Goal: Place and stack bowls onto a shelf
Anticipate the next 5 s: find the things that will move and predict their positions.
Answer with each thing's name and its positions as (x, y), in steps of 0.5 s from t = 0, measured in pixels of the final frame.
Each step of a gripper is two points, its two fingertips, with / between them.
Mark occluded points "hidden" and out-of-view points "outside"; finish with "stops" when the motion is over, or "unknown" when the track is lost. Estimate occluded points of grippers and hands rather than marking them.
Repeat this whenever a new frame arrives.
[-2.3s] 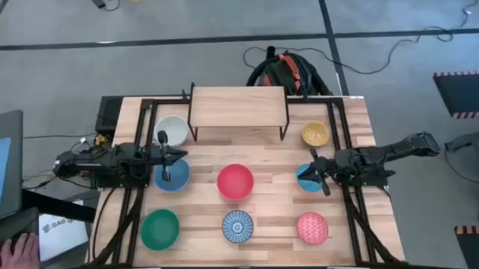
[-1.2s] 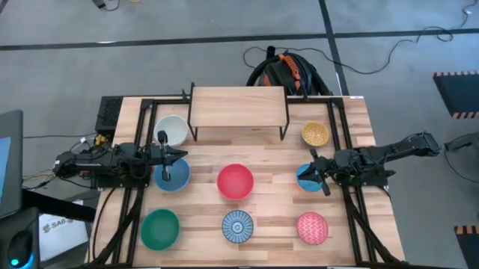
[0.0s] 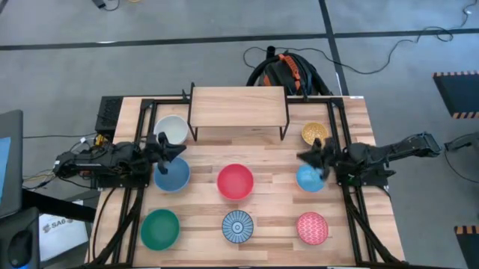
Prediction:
yellow patterned bowl: (315, 134) (315, 134) (315, 134) (315, 134) (315, 134) (315, 134) (315, 127) (316, 107) (312, 89) (289, 85) (267, 95)
robot's left gripper: (187, 148)/(187, 148) (186, 144)/(187, 146) (190, 139)/(191, 142) (189, 133)/(191, 137) (193, 136)/(194, 139) (196, 138)/(197, 141) (195, 136)/(197, 140) stops
robot's right gripper: (297, 152)/(297, 150) (304, 127)/(303, 127) (300, 115)/(300, 115) (325, 115)/(329, 114) (324, 127)/(334, 126) (325, 135)/(332, 136) (328, 130)/(329, 130) (331, 107)/(332, 107) (320, 91)/(321, 91) (294, 82)/(295, 82) (276, 93)/(277, 92)

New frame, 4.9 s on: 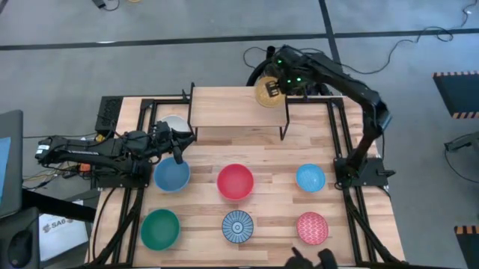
yellow patterned bowl: (269, 92) (262, 100) stops
robot's left gripper: (194, 134)/(196, 137) (194, 134)/(196, 138) (194, 136)/(196, 139) (195, 141)/(197, 144) (201, 153)/(202, 158) (214, 177)/(215, 182) (231, 203)/(233, 208) (225, 210)/(229, 214) (214, 197)/(220, 206) (214, 190)/(221, 204) (222, 213)/(229, 224)
robot's right gripper: (279, 90)/(280, 90) (273, 98)/(274, 97) (273, 97)/(276, 96) (273, 95)/(280, 91) (281, 97)/(290, 93) (290, 131)/(298, 127) (301, 173)/(307, 167) (298, 180)/(303, 173) (283, 177)/(288, 172) (278, 184)/(280, 178) (279, 180)/(283, 175)

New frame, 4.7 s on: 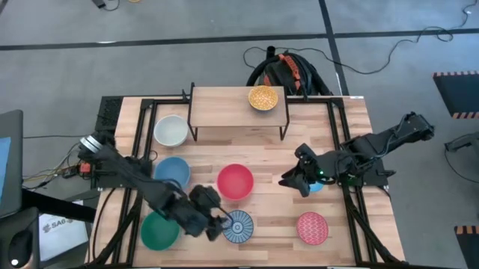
blue and white patterned bowl: (237, 226) (237, 226) (237, 226) (237, 226) (237, 231) (238, 217) (237, 188) (235, 174) (234, 170) stops
robot's left gripper: (222, 207)/(228, 219) (222, 211)/(230, 222) (221, 212)/(229, 221) (226, 215)/(230, 220) (227, 218)/(228, 218) (233, 207)/(233, 207) (230, 168)/(230, 168) (227, 157)/(227, 157) stops
robot's right gripper: (279, 182)/(282, 176) (279, 180)/(283, 174) (276, 190)/(280, 184) (276, 187)/(280, 181) (276, 186)/(280, 180) (268, 160)/(271, 155) (256, 150)/(259, 143) (248, 158)/(253, 150) (245, 155)/(251, 146) (242, 151)/(247, 141) (243, 157)/(247, 146)

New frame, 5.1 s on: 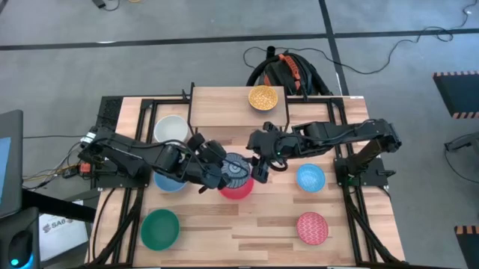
blue and white patterned bowl: (233, 170) (234, 169) (237, 166) (241, 163) (247, 150) (259, 100) (264, 92) (264, 94) stops
robot's left gripper: (225, 155)/(226, 155) (226, 154)/(226, 154) (229, 154)/(229, 154) (234, 149)/(234, 149) (239, 145)/(239, 146) (233, 121)/(236, 124) (233, 117)/(238, 122) (232, 118)/(237, 123) (231, 121)/(237, 126) (235, 132)/(240, 137) (271, 169)/(274, 175)
robot's right gripper: (243, 160)/(246, 149) (244, 162)/(246, 151) (247, 155)/(248, 149) (247, 147)/(250, 142) (250, 142)/(251, 141) (264, 91)/(265, 90) (272, 85)/(273, 85) (271, 88)/(271, 88) (268, 91)/(272, 88) (286, 91)/(293, 87) (302, 137)/(308, 133)

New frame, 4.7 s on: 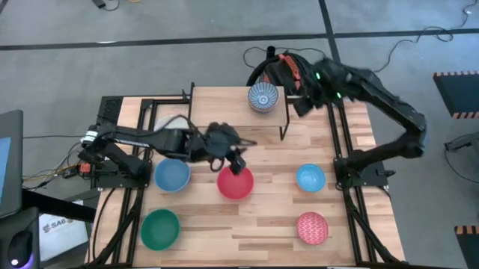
pink patterned bowl: (312, 228) (312, 228) (312, 228) (312, 228) (312, 228) (312, 228) (312, 228) (310, 227) (307, 227) (305, 228) (302, 232)
robot's left gripper: (244, 143)/(249, 150) (282, 174)/(285, 180) (302, 167)/(306, 171) (297, 166)/(301, 171) (298, 174)/(302, 178) (300, 206)/(303, 211) (296, 211)/(301, 219) (297, 215)/(302, 222) (294, 217)/(299, 224) (293, 219)/(295, 221) (294, 221)/(294, 221)
robot's right gripper: (294, 110)/(301, 107) (305, 144)/(310, 140) (316, 147)/(322, 143) (320, 146)/(325, 142) stops

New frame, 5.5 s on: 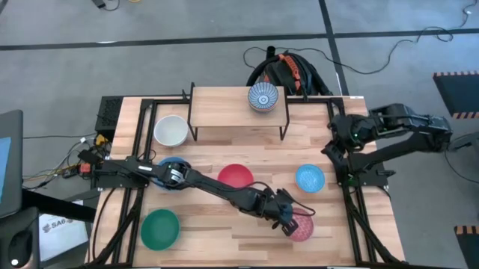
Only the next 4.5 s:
pink patterned bowl: (298, 225) (278, 193) (265, 172) (258, 160) (258, 155) (260, 154) (263, 134) (266, 98) (267, 90) (267, 92)
robot's left gripper: (289, 212)/(289, 212) (267, 179)/(267, 179) (251, 154)/(251, 154) (246, 150)/(246, 150) (247, 149)/(247, 149) (247, 150)/(251, 153) (235, 140)/(241, 144) (227, 139)/(234, 143) (225, 136)/(232, 141) (225, 134)/(232, 138)
robot's right gripper: (322, 152)/(326, 147) (304, 163)/(305, 156) (274, 157)/(278, 145) (265, 159)/(270, 145) (265, 146)/(269, 139) (266, 142)/(267, 140) (266, 118)/(267, 116) (270, 83)/(271, 83) stops

